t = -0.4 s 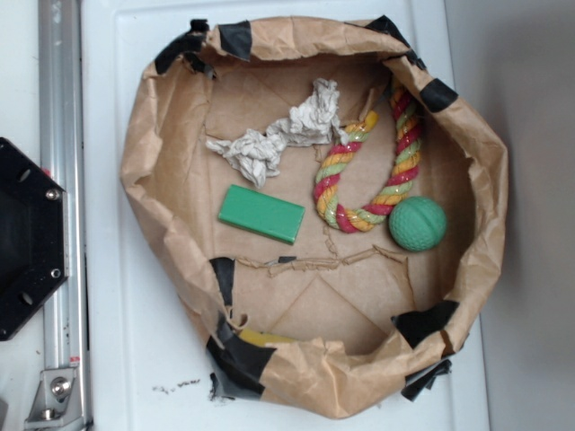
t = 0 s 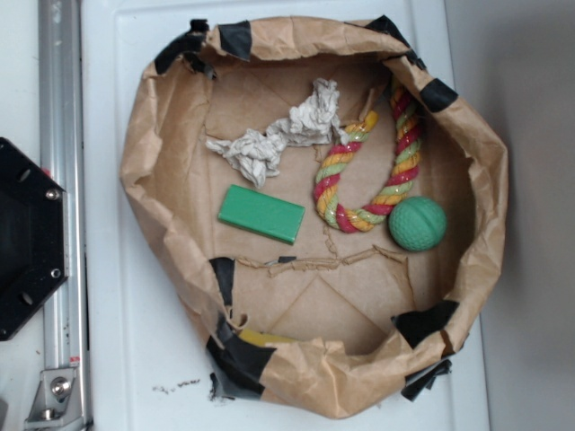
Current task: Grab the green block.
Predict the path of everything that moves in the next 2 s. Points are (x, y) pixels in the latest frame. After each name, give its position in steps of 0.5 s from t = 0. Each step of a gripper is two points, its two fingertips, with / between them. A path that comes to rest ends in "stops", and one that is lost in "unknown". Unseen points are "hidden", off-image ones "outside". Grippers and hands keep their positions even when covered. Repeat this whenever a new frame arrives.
black robot gripper: outside (133, 98)/(114, 196) (212, 114)/(190, 210) (260, 156)/(235, 239) (272, 171)/(248, 244)

